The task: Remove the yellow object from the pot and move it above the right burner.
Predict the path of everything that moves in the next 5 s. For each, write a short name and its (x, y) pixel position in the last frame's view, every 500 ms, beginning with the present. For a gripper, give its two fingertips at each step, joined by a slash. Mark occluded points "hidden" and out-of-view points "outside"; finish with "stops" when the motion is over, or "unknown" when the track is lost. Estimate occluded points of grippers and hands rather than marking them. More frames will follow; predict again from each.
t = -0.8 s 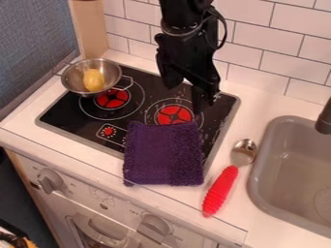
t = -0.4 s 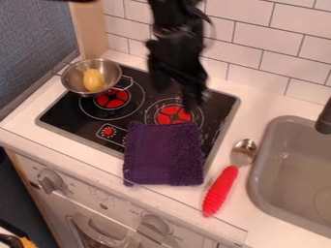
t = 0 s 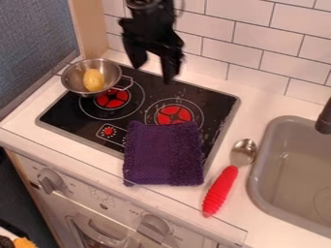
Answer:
yellow potato: (94, 80) (94, 80) (94, 80) (93, 80) (93, 80) (91, 76) (90, 73) (96, 53) (153, 54) (201, 79) (206, 91)
black robot gripper: (137, 67)/(167, 83) (103, 48)/(133, 58) (68, 47)/(100, 53) (69, 65)/(100, 71) (70, 84)/(101, 88) (72, 81)/(101, 85) (75, 78)/(101, 82) (84, 58)/(110, 62) (141, 58)/(166, 65) (188, 81)/(212, 90) (190, 92)/(216, 104)

